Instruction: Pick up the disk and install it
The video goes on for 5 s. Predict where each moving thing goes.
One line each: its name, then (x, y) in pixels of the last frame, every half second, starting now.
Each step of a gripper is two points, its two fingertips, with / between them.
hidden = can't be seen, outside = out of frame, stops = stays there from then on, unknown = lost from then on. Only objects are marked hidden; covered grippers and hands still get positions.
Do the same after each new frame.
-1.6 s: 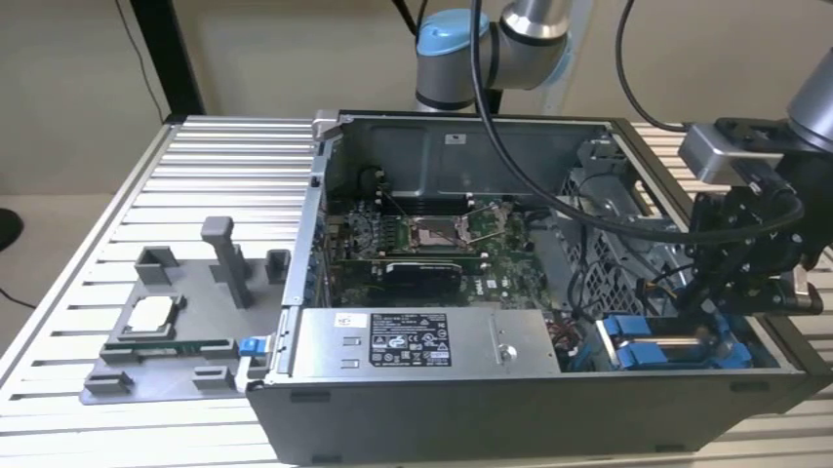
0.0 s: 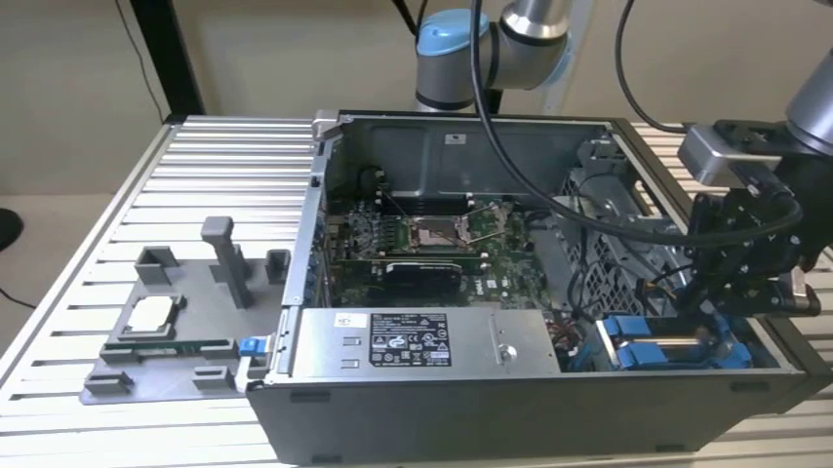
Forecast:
black robot gripper: (673, 304)/(682, 317) (673, 304)/(682, 317) (672, 305)/(681, 318) (671, 306)/(680, 319) (670, 306)/(679, 319) (671, 304)/(682, 319) (675, 298)/(689, 320) (683, 286)/(697, 312) (690, 276)/(704, 303) (699, 266)/(713, 293) (704, 260)/(719, 287)

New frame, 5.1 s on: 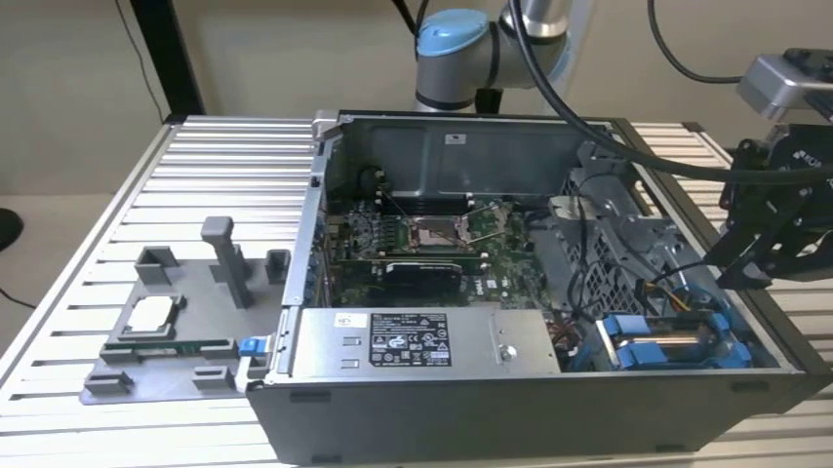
black robot gripper: (705, 259)/(720, 286) (705, 259)/(720, 286) (705, 259)/(720, 286) (705, 259)/(720, 286) (708, 259)/(722, 286) (721, 258)/(735, 285) (735, 257)/(750, 285) (742, 257)/(757, 285) (749, 257)/(764, 285) (756, 257)/(772, 285) (758, 260)/(773, 287)

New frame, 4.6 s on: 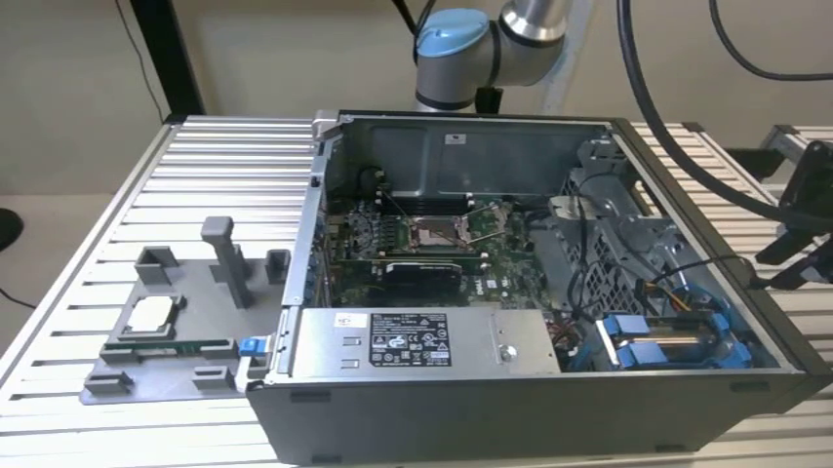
black robot gripper: (758, 257)/(773, 285) (758, 260)/(773, 288) (759, 263)/(774, 291) (759, 266)/(774, 293) (760, 269)/(774, 296) (758, 269)/(772, 296) (756, 269)/(770, 295) (754, 269)/(768, 294) (747, 271)/(759, 292) (741, 273)/(751, 290) (734, 274)/(742, 288)

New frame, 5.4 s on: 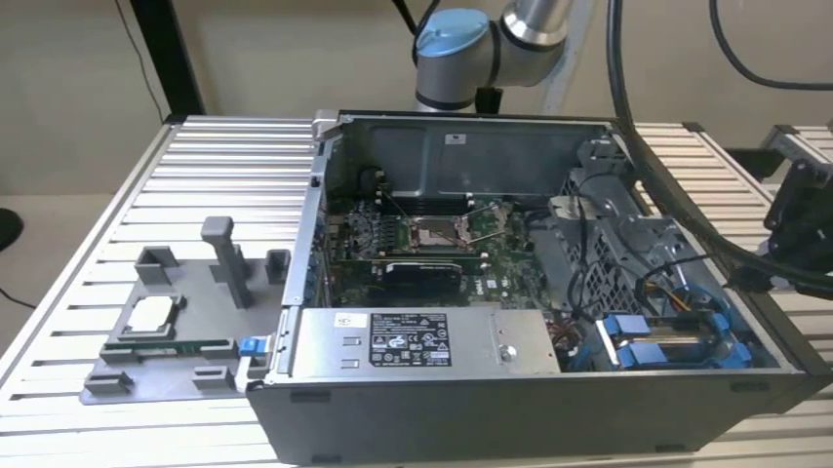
black data cable: (685, 263) (669, 265) (654, 267) (644, 269) (642, 271) (640, 273) (639, 276) (639, 277) stops
black robot gripper: (729, 276)/(735, 286) (708, 279)/(715, 289) (688, 282)/(694, 292) (675, 286)/(682, 297) (675, 293)/(682, 304) (674, 301)/(681, 311) (673, 308)/(681, 318) (673, 312)/(680, 323) stops

